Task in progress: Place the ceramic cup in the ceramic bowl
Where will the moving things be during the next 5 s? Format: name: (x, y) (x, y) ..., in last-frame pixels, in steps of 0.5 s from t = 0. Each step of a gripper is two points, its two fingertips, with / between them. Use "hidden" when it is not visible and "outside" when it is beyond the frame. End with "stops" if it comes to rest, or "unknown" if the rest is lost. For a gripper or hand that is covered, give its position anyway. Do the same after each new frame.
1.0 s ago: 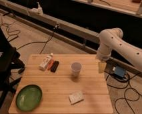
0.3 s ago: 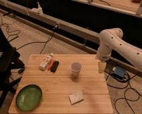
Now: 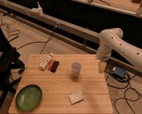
white ceramic cup: (76, 70) (76, 70) (76, 70) (76, 70) (76, 70) (76, 70) (76, 70) (76, 70) (74, 70) (69, 71) (58, 73)
robot's right gripper: (100, 74)/(97, 60) (100, 74)/(97, 60) (100, 74)/(97, 60) (97, 74)/(94, 61) (86, 74)/(84, 61) (81, 75)/(78, 62) (79, 81)/(75, 67) (80, 80)/(77, 69) (77, 76)/(76, 72) (71, 74)/(70, 73) (62, 76)/(62, 75)

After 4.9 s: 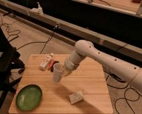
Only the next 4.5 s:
white ceramic cup: (58, 73) (58, 73) (48, 79) (38, 85) (27, 88) (22, 90) (27, 89) (30, 89) (30, 90) (30, 91)
robot's right gripper: (62, 76)/(62, 75) (62, 76)/(62, 75) (57, 81)/(57, 80) (42, 87)/(41, 86) (29, 87)/(29, 87) (28, 91)/(27, 91) (34, 90)/(34, 89) (36, 91)/(34, 90) (41, 95)/(29, 89) (42, 96)/(27, 88)

